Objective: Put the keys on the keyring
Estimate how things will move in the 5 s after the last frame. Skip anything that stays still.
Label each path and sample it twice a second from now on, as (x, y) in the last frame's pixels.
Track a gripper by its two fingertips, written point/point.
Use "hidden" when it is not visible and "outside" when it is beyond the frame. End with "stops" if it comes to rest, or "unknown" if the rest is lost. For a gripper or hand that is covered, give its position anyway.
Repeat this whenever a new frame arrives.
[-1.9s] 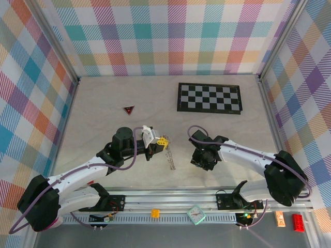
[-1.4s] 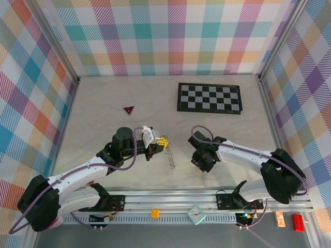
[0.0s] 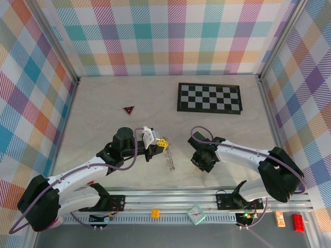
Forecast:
key with blue tag: hidden hidden hidden hidden (189, 156) (179, 151) (175, 150) (173, 149) (172, 148) (172, 148) hidden
robot's right gripper: (197, 165)/(199, 167) (197, 165)/(199, 166) (198, 166)/(198, 166) (197, 162)/(197, 162) (188, 148)/(188, 148) (181, 150)/(181, 150) (175, 148)/(175, 148) (177, 143)/(177, 143) (174, 145)/(174, 145) stops

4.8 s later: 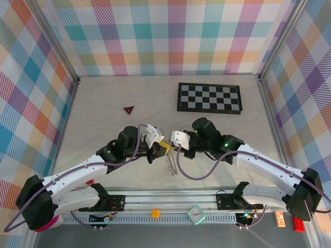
key with blue tag: hidden hidden hidden hidden hidden hidden hidden hidden (170, 153) (173, 154) (175, 158)
robot's right gripper: (172, 146)/(172, 146) (173, 146)/(173, 146) (173, 147)/(173, 147) (173, 146)/(173, 146) (174, 145)/(174, 145) (174, 145)/(174, 145) (173, 146)/(173, 146) (173, 148)/(173, 148) (172, 156)/(172, 148) (182, 154)/(184, 147) (176, 155)/(178, 150)

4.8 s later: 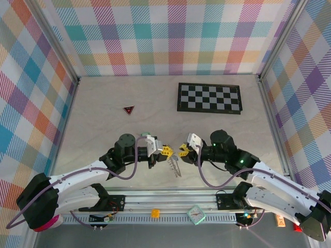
robot's right gripper: (178, 154)/(180, 149) (175, 155)/(176, 152) (174, 154)/(174, 154) (174, 152)/(174, 152) (174, 153)/(174, 153) (174, 155)/(174, 150) (177, 156)/(178, 151) (176, 153)/(177, 148) (176, 152)/(176, 150) (175, 152)/(175, 152) (174, 154)/(174, 154)

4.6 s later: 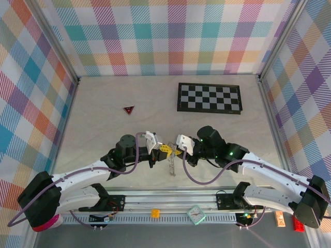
key with blue tag: (174, 153) (175, 155) (176, 157) (177, 158) (178, 159) (176, 158) (174, 157) (175, 159) stops
robot's left gripper: (172, 151)/(172, 151) (172, 151)/(172, 151) (174, 153)/(174, 153) (174, 153)/(174, 153) (172, 149)/(174, 156) (172, 151)/(172, 154) (172, 154)/(172, 154) (173, 156)/(173, 156) stops
robot's right gripper: (175, 152)/(175, 152) (173, 155)/(174, 152) (180, 154)/(181, 149) (175, 155)/(176, 152) (176, 155)/(176, 155) (174, 153)/(174, 153) (175, 154)/(176, 149) (175, 155)/(176, 151) (173, 154)/(173, 154) (174, 153)/(174, 153) (172, 156)/(172, 155)

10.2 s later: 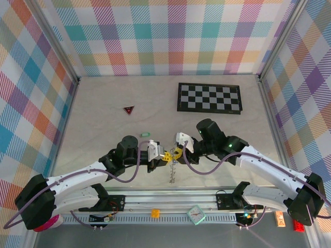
robot's right gripper: (174, 158)/(175, 153) (173, 157)/(173, 157) (173, 156)/(173, 156) (175, 160)/(175, 153) (176, 163)/(177, 156) (176, 160)/(176, 160) (175, 162)/(175, 162) (174, 163)/(174, 163) (180, 162)/(181, 156) (174, 159)/(175, 154) (174, 160)/(174, 158)

